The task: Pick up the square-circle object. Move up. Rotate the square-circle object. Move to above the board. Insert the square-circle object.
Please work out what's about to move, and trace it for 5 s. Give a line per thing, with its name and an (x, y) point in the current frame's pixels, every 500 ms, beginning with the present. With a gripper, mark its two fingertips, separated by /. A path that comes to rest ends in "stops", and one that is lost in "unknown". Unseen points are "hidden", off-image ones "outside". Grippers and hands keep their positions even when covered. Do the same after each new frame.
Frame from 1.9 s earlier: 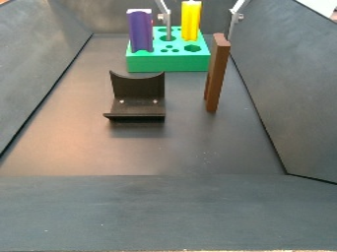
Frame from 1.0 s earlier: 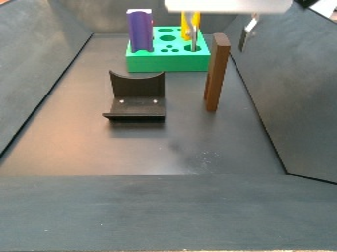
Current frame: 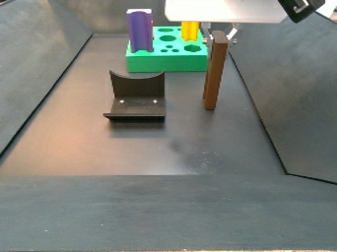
brown square-circle peg: (215, 69) (216, 59) (218, 49) (219, 37) (219, 25) (216, 50) (212, 71) stops
gripper: (206, 57)/(225, 57) (208, 54)/(226, 54) (210, 42)/(229, 43) (209, 16)/(230, 18) outside (206, 38)/(226, 38) (195, 60)/(228, 60) (192, 40)/(235, 40) (195, 22)/(242, 25) (197, 20)/(242, 28) (201, 18)/(239, 30)

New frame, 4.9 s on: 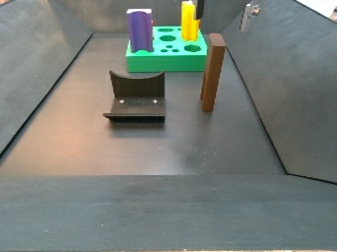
brown square-circle peg: (212, 72) (212, 72) (212, 72) (212, 72) (212, 72) (214, 59) (218, 28) (221, 12) hidden hidden hidden
gripper: (200, 19)/(240, 30) (205, 17)/(235, 32) (211, 17)/(227, 33) (214, 25)/(224, 41) (210, 52)/(218, 71) (211, 44)/(215, 52) (215, 10)/(222, 16) outside outside outside outside

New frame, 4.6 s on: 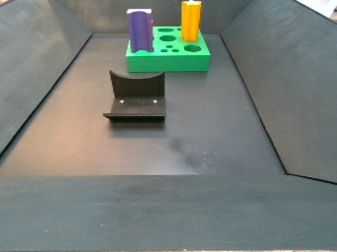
brown square-circle peg: hidden hidden hidden hidden hidden hidden hidden (191, 2) (187, 7) (188, 9) (189, 14)
gripper: outside outside outside outside outside outside outside outside outside (180, 2)/(191, 1) (181, 6)/(192, 5)

